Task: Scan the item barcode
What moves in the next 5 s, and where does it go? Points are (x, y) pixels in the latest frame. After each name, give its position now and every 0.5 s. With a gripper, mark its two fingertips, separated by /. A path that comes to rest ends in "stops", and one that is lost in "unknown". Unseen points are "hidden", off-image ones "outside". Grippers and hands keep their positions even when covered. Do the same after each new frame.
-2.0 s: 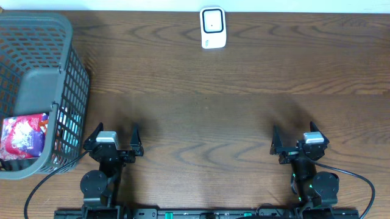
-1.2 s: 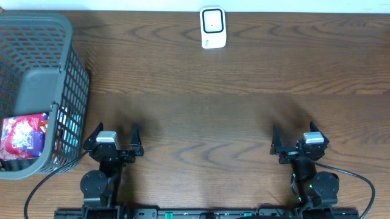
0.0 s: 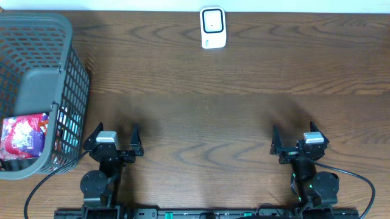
left gripper: (101, 123)/(136, 124) (101, 123)/(136, 124) (101, 123)/(136, 124) (110, 124)/(142, 140) (118, 125)/(149, 156) (49, 76)/(106, 99) (0, 18)/(35, 38) (0, 79)/(9, 68) (0, 97)/(22, 84) (10, 127)/(37, 114) (9, 123)/(33, 113)

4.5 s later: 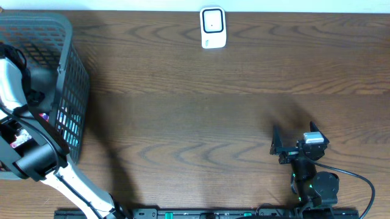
pink and purple package: (23, 137) (19, 133) (15, 129) (1, 72) (145, 44) (163, 63) (181, 83) (191, 95) stops
small orange tissue pack: hidden hidden (50, 123) (54, 116) hidden hidden hidden (49, 114) stops
left gripper: (10, 127)/(37, 114) (9, 123)/(33, 113) (9, 119)/(29, 112) outside (139, 39)/(148, 49) (136, 38)/(147, 52) (133, 37)/(147, 56) (49, 40)/(82, 47) (4, 82)/(26, 73) (15, 97)/(41, 84) (38, 116)/(54, 103)

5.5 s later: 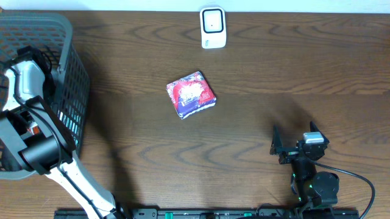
small orange tissue pack: hidden (41, 106) (27, 75) (62, 52) (144, 74) (159, 92) (162, 100) stops
left gripper: (43, 120)/(51, 106) (37, 113)/(46, 99) (19, 78)/(33, 70) (53, 54)/(71, 52) (136, 75)/(153, 71) (151, 92)/(168, 89) (140, 79)/(165, 75) (61, 59)/(87, 55) (3, 96)/(11, 82) (16, 123)/(37, 114) (29, 134)/(46, 124)

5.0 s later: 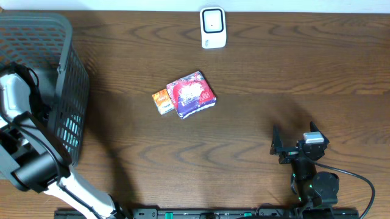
red snack bar: hidden hidden hidden (29, 108) (37, 67) (116, 67) (184, 70) (203, 82) (216, 91) (219, 93) (222, 89)
left gripper: (29, 134)/(46, 124) (35, 137)/(46, 131) (37, 136)/(44, 132) (23, 108)/(31, 103) (27, 66)/(35, 59) (109, 65)/(118, 63) (179, 67)/(188, 68) (198, 76)/(208, 77) (211, 87)/(220, 88) (212, 90)/(225, 91) (208, 77)/(227, 81)

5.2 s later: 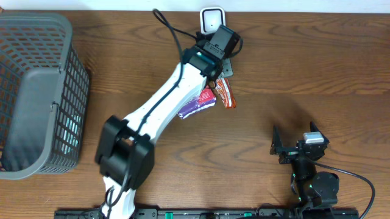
light teal packet: (68, 131) (68, 131) hidden (68, 131) (68, 131) (68, 131) hidden hidden (15, 82) (60, 80) (133, 75)
left gripper: (207, 72)/(227, 77) (164, 55)/(187, 68) (71, 58)/(96, 67) (2, 88)/(28, 79) (11, 114)/(34, 97) (28, 127)/(50, 110) (33, 129)/(49, 116) (38, 132)/(48, 123) (19, 104)/(28, 95) (51, 82)/(60, 75) (126, 77)/(136, 74)

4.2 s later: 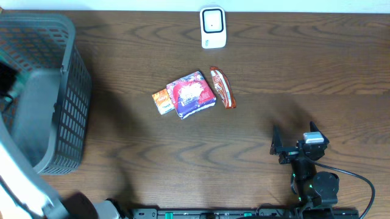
light teal packet: (15, 82) (89, 78) (163, 74) (210, 76) (216, 81) (221, 80) stops
left gripper: (6, 85)/(15, 75) (81, 80)/(91, 74) (157, 74)/(166, 74) (204, 75)/(215, 77) (200, 74)/(215, 77) (156, 62)/(175, 75) (113, 79)/(126, 107) (130, 103)/(137, 132) stops
right gripper: (275, 126)/(311, 122) (275, 126)/(311, 122) (275, 126)/(311, 122) (275, 126)/(311, 122) (275, 126)/(311, 122) (275, 126)/(311, 122) (275, 126)/(311, 122) (275, 126)/(311, 122) (273, 127)/(308, 122) (262, 133)/(291, 124) (254, 136)/(278, 123)

